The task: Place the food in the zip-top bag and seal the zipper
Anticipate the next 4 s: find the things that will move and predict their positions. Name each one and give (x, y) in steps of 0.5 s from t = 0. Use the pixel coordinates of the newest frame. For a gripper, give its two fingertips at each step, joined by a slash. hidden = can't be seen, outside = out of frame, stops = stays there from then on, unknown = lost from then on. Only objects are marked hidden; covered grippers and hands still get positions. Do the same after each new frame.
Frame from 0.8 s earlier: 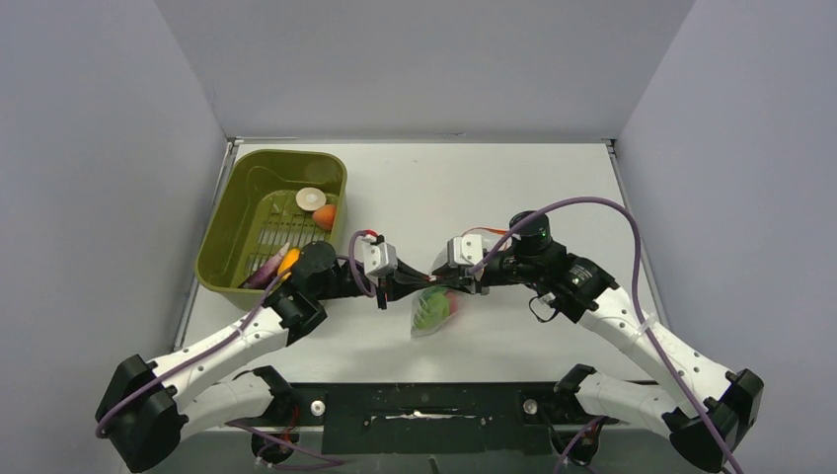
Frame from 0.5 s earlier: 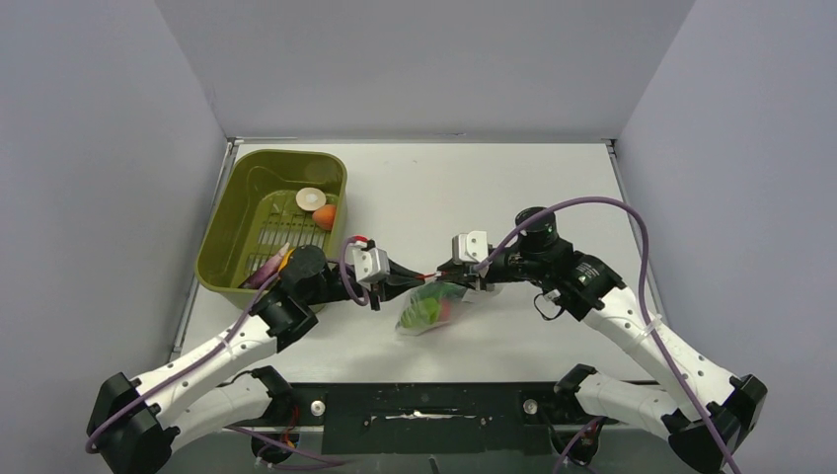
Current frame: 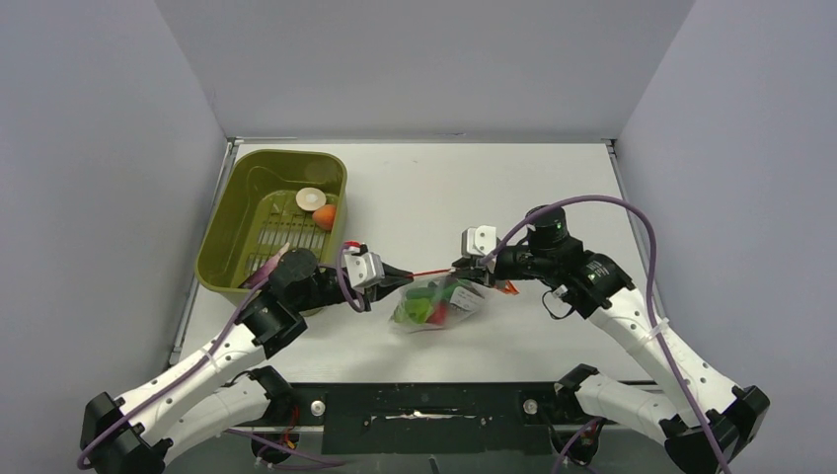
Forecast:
clear zip-top bag with red zipper and toy food: (442, 300) (443, 302) (448, 302) (453, 301) (461, 302) (458, 289) (473, 255) (481, 243) (481, 242)
robot's left gripper: (413, 275)/(413, 277) (399, 269)/(400, 270) (392, 263)/(392, 265) (390, 261)/(391, 262) (383, 251)/(391, 265) (362, 228)/(391, 261) (359, 228)/(390, 259) (356, 227)/(391, 249) (326, 210)/(369, 217)
robot's right gripper: (452, 271)/(453, 265) (474, 269)/(475, 263) (514, 276)/(516, 270) (528, 281)/(530, 276) (525, 281)/(527, 275) (506, 252)/(509, 247) (532, 212)/(536, 209) (527, 207)/(559, 197) (525, 200)/(566, 201)

